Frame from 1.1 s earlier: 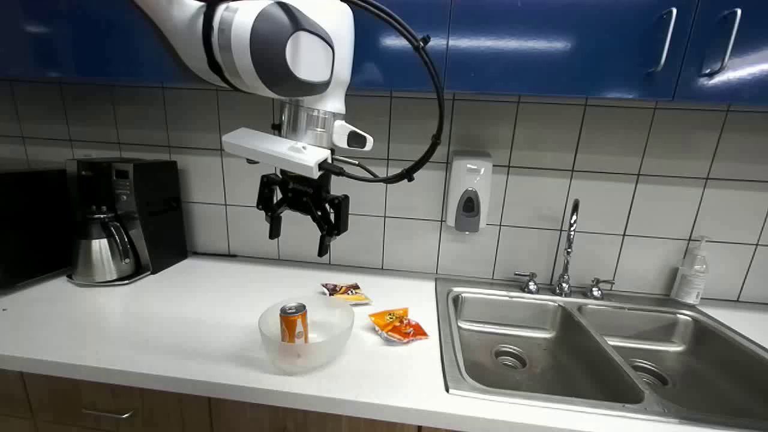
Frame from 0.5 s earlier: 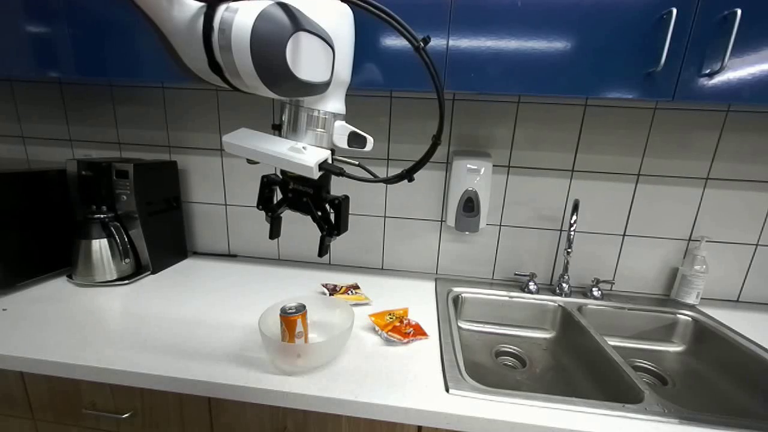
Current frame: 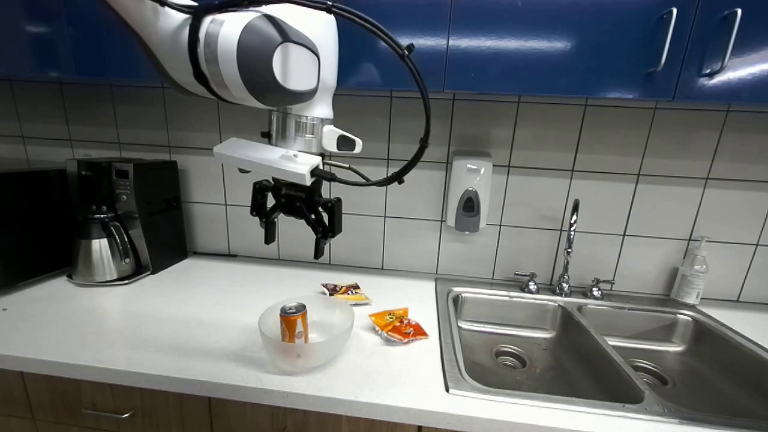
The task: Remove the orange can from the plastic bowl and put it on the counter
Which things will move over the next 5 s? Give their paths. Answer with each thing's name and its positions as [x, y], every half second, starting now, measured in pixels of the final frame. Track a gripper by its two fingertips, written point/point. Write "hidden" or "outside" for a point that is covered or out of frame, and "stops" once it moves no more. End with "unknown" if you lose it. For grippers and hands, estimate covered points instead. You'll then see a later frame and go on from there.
gripper: [319, 257]/[272, 245] [320, 266]/[273, 260] [324, 285]/[278, 282] [320, 299]/[275, 297] [316, 307]/[273, 306] [312, 312]/[270, 312] [313, 317]/[272, 316] [313, 325]/[272, 324] [314, 328]/[274, 328] [308, 334]/[281, 334] [309, 334]/[282, 333]

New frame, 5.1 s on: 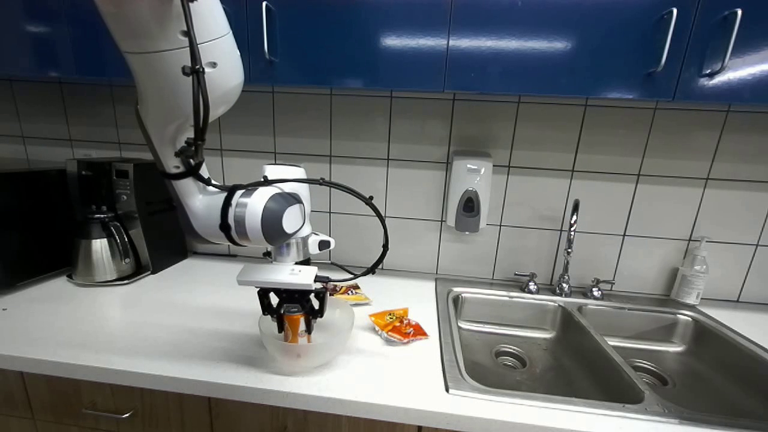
orange can: [296, 330] [299, 315] [295, 289] [270, 266] [246, 260] [233, 280] [227, 304] [225, 323] stops
gripper: [309, 333]/[283, 332] [312, 319]/[286, 319] [309, 293]/[283, 293] [285, 260]/[259, 262] [259, 258]/[232, 260] [246, 280]/[219, 282] [240, 306]/[212, 306] [239, 325]/[210, 325] [243, 324]/[206, 324] [248, 317]/[207, 317] [247, 295]/[206, 294]

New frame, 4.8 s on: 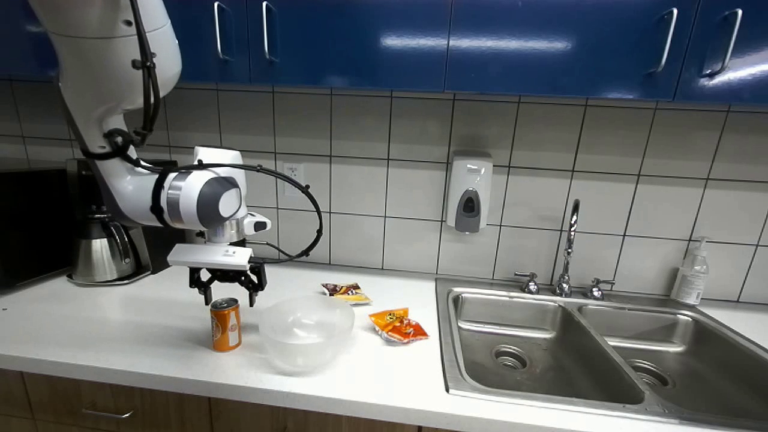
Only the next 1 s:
gripper: [251, 304]/[210, 304] [234, 281]/[191, 277] [220, 258]/[173, 249]

